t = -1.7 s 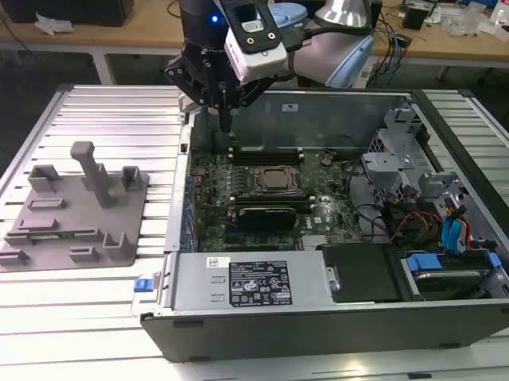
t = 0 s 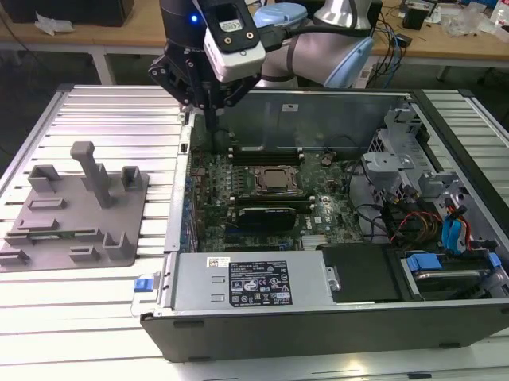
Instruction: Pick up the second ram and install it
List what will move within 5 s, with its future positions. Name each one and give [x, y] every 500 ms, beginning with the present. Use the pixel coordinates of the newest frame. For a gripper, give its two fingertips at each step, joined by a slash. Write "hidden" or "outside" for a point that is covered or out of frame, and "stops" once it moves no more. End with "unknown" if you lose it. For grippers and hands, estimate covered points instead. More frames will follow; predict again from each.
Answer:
gripper: [210, 141]/[210, 141] [203, 142]/[203, 142] [195, 142]/[195, 142] [190, 142]/[190, 142] [182, 142]/[182, 142] [172, 142]/[172, 142] [164, 143]/[164, 143] [149, 144]/[149, 144] [139, 146]/[139, 146] [133, 153]/[133, 153] [122, 157]/[122, 157]

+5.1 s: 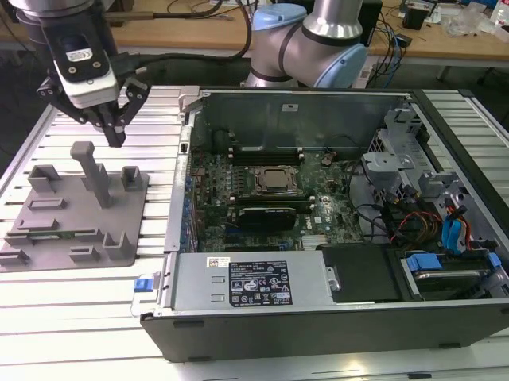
gripper: [119, 157]/[119, 157] [107, 160]/[107, 160] [96, 163]/[96, 163] [80, 166]/[80, 166] [66, 171]/[66, 171] [59, 176]/[59, 176] [53, 180]/[53, 180] [49, 184]/[49, 184] [42, 190]/[42, 190] [38, 195]/[38, 195] [38, 195]/[38, 195]

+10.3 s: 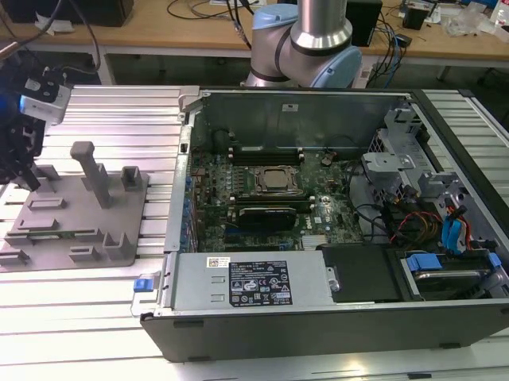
gripper: [33, 201]/[33, 201] [33, 203]/[33, 203] [33, 204]/[33, 204] [34, 205]/[34, 205] [34, 210]/[34, 210] [35, 216]/[35, 216] [37, 224]/[37, 224] [39, 230]/[39, 230] [43, 237]/[43, 237] stops

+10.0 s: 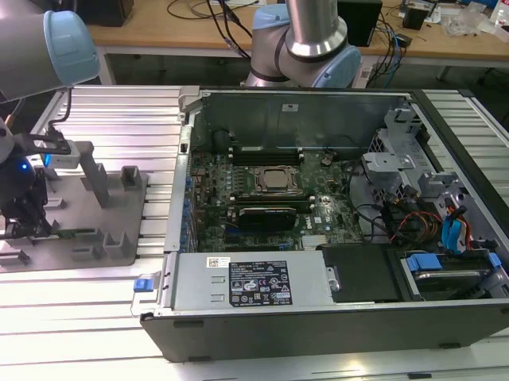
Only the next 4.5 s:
green RAM stick: [51, 236] [50, 235] [49, 233] [47, 232] [44, 227] [39, 219] [33, 209] [26, 198] [19, 187] [6, 162]
gripper: [44, 246]/[44, 246] [44, 246]/[44, 246] [42, 243]/[42, 243] [42, 243]/[42, 243] [38, 237]/[38, 237] [32, 229]/[32, 229] [26, 220]/[26, 220] [18, 208]/[18, 208] [10, 196]/[10, 196] outside

